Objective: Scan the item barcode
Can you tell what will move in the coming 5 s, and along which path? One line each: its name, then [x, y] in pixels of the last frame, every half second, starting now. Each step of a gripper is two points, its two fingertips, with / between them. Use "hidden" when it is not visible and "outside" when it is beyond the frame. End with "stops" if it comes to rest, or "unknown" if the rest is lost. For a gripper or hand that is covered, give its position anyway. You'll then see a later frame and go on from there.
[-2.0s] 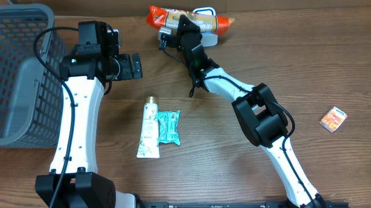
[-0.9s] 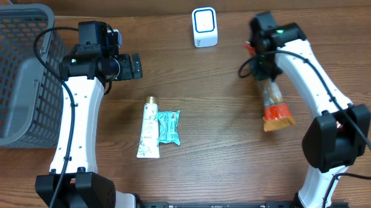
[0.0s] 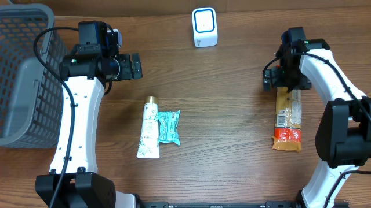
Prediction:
orange-ended spaghetti pack: [288, 108] [288, 108] [298, 110] [303, 110] stops
teal packet: [169, 127] [169, 127] [169, 127] [169, 127] [169, 127] [169, 127] [169, 127] [168, 127] [167, 127] [171, 125] [189, 118]
robot's right gripper: [266, 88]/[293, 87] [248, 91]/[264, 93] [263, 102]/[280, 105] [269, 104]/[286, 106] [203, 108]/[219, 105] [174, 127]/[180, 126] [177, 134]/[186, 133] [172, 138]/[180, 137] [170, 133]/[179, 132] [174, 135]/[174, 135] [198, 122]/[198, 122]

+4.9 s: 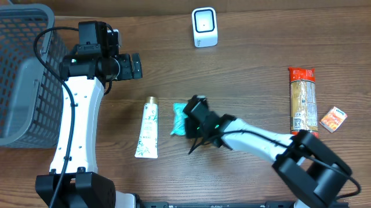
teal packet: [182, 120] [207, 112] [207, 112] [205, 114] [203, 116] [201, 118] [201, 118] [200, 119] [197, 120] [194, 122] [194, 122]
robot's right gripper: [188, 128]/[188, 128] [207, 112]/[219, 110] [210, 90]/[212, 89] [211, 101]/[212, 101] [198, 121]/[198, 121] [186, 128]/[186, 128] [200, 112]/[200, 112] [202, 115]/[202, 115] [198, 117]/[198, 117] [192, 120]/[196, 120] [188, 120]/[196, 120]

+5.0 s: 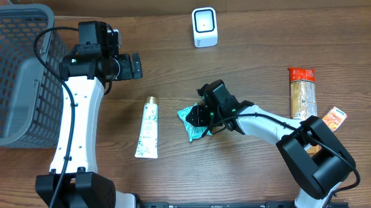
teal packet: [194, 122] [195, 122] [195, 122] [195, 122] [195, 122] [193, 122] [195, 121] [197, 119] [198, 118] [199, 116] [201, 112]
robot's right gripper: [188, 120]/[196, 120] [198, 113]/[200, 113] [197, 118]/[197, 118] [197, 116]/[197, 116] [196, 120]/[198, 119] [190, 122]/[196, 119] [179, 126]/[201, 115] [179, 114]/[204, 104] [193, 126]/[193, 126] [192, 129]/[192, 129] [197, 127]/[197, 127]

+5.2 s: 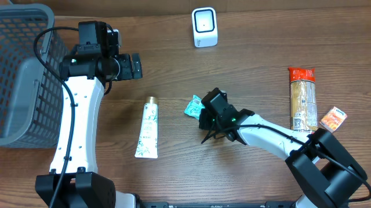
teal packet: [202, 110] [202, 109] [202, 109] [204, 105] [208, 100] [208, 100] [208, 100] [209, 100] [217, 101] [225, 101] [226, 100]
robot's right gripper: [204, 119]/[204, 119] [204, 104]/[207, 104] [200, 111]/[203, 111] [206, 114]/[207, 114] [215, 109]/[222, 110] [201, 84]/[227, 89] [205, 94]/[222, 101] [212, 96]/[225, 103] [219, 97]/[220, 97] [231, 94]/[232, 94] [231, 97]/[231, 97]

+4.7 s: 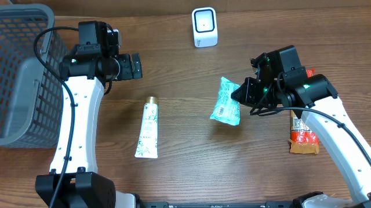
teal packet: [227, 101] [225, 99] [225, 99] [198, 114] [191, 118] [191, 118] [191, 118] [191, 117] [192, 117] [201, 113] [209, 95]
robot's right gripper: [234, 97]/[235, 97] [231, 95]/[231, 95] [231, 93]/[231, 93] [200, 104]/[200, 104] [193, 105]/[211, 103] [193, 115]/[208, 118] [196, 115]/[207, 119] [198, 114]/[207, 118] [199, 114]/[207, 117] [206, 116]/[206, 116] [211, 108]/[211, 108]

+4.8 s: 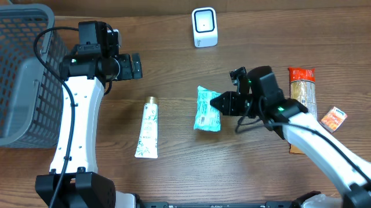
teal packet: [208, 109] [211, 80] [213, 54] hidden hidden [200, 5] [196, 4] [196, 3] hidden [246, 65] [272, 114]
robot's right gripper: [213, 103]/[213, 103] [212, 108]/[212, 108] [218, 34]/[218, 34] outside outside [197, 13]/[197, 13] outside outside outside [255, 69]/[255, 69] [277, 107]/[282, 107]

